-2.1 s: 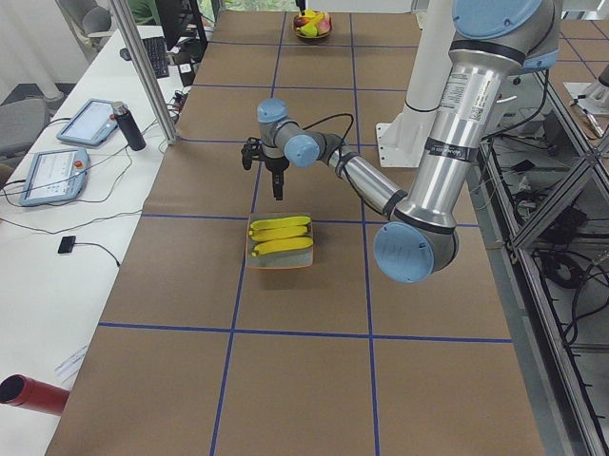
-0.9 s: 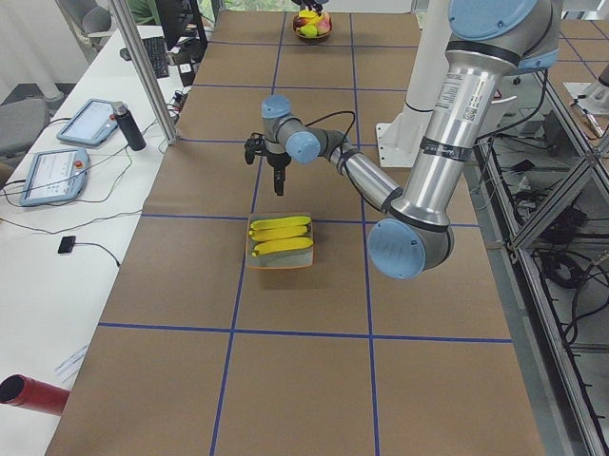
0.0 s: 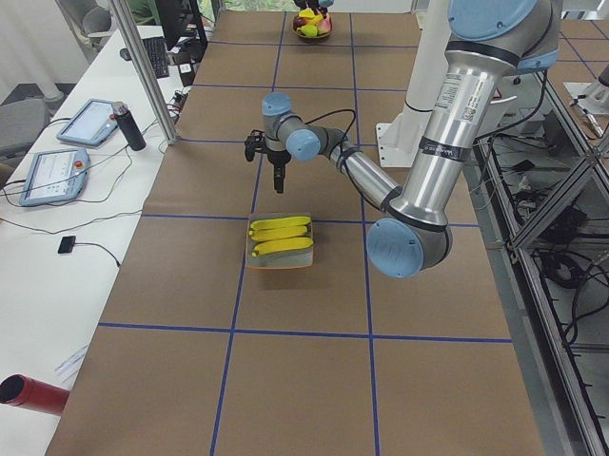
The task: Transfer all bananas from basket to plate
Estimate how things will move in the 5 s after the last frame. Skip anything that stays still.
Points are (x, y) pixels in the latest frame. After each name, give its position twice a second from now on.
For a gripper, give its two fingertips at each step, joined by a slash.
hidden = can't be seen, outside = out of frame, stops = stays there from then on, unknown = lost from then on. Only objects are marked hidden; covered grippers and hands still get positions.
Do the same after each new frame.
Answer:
robot's right gripper: (326, 17)/(317, 14) (325, 18)/(316, 14) (323, 19)/(314, 15) (324, 19)/(316, 16) (322, 19)/(318, 17) (320, 18)/(315, 16) (312, 18)/(308, 16) (307, 18)/(303, 15) (304, 17)/(302, 13) stops

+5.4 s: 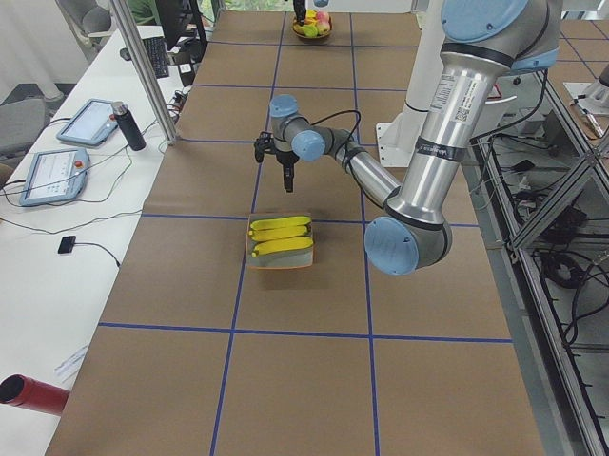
yellow banana: (304, 21) (304, 21) (304, 21) (304, 21) (304, 21) (304, 21) (304, 21) (304, 21) (307, 19) (301, 12) (292, 3)
robot's right gripper: (302, 24)/(299, 20) (301, 27)/(298, 23) (301, 27)/(298, 23) (301, 29)/(298, 25) (302, 29)/(298, 25) (301, 29)/(298, 25) (301, 30)/(297, 26) (300, 31)/(297, 27) (297, 27)/(294, 24) (296, 5)/(294, 2) outside

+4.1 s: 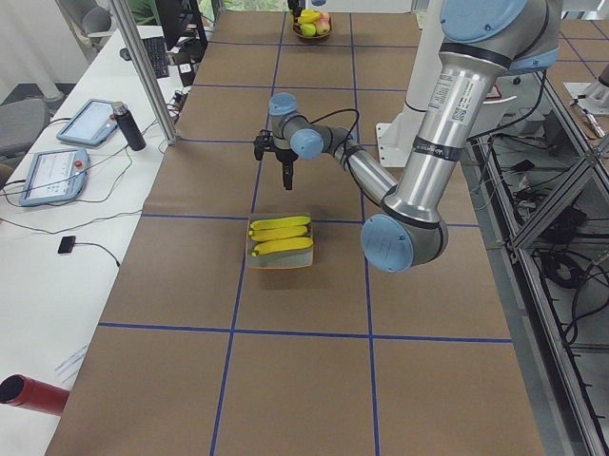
yellow banana: (307, 18) (299, 9) (290, 1) (288, 22) (286, 42) (286, 59) (295, 62) (305, 65) stops
robot's left gripper: (290, 189)/(291, 171) (290, 188)/(291, 170) (290, 188)/(291, 170) (289, 185)/(291, 167) (290, 154)/(292, 135) (307, 124)/(307, 102) (312, 100)/(309, 76) (312, 87)/(308, 62) (316, 84)/(311, 61) stops
robot's right gripper: (296, 24)/(294, 20) (295, 0)/outside outside (260, 20)/(260, 18) (259, 42)/(260, 40) (270, 60)/(272, 60) (281, 66)/(283, 67) (288, 68)/(289, 69) stops

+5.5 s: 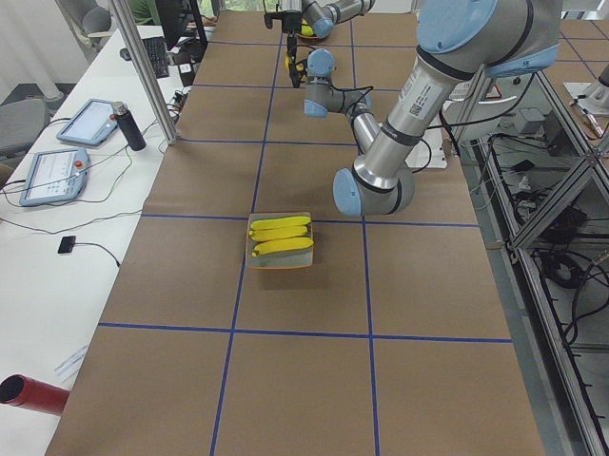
yellow banana: (308, 66) (307, 72) (303, 81) (292, 103) (283, 133) (277, 170) (273, 199) (275, 213) (277, 226) (279, 234) (280, 235)
robot's left gripper: (317, 78)/(315, 69) (317, 79)/(315, 70) (314, 93)/(312, 83) (298, 117)/(297, 107) (280, 150)/(282, 140) (275, 188)/(281, 180) (269, 206)/(276, 198) (263, 229)/(271, 222) (269, 243)/(278, 236) (276, 242)/(284, 236) (277, 245)/(285, 238)
robot's right gripper: (293, 69)/(293, 70) (291, 65)/(293, 68) (284, 51)/(287, 55) (277, 32)/(282, 36) (272, 31)/(276, 34) (272, 39)/(276, 39) (269, 43)/(271, 39) (274, 42)/(273, 33) stops

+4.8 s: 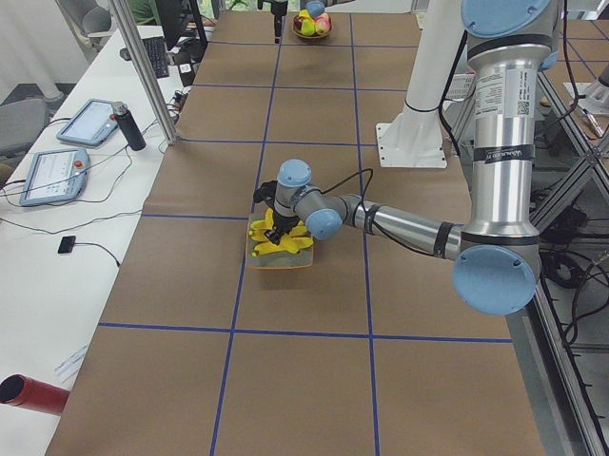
robot's left gripper: (277, 244)/(285, 237) (276, 247)/(285, 240) (271, 246)/(291, 231) (255, 235)/(274, 218) (238, 215)/(257, 196) (220, 233)/(237, 209) (228, 261)/(241, 230) (242, 309)/(254, 276) (244, 315)/(253, 282) (252, 321)/(259, 287) (251, 319)/(258, 286)
robot's right gripper: (277, 43)/(277, 34) (277, 44)/(277, 35) (276, 44)/(276, 35) (277, 36)/(276, 27) (280, 16)/(278, 6) (291, 4)/outside outside outside outside stops

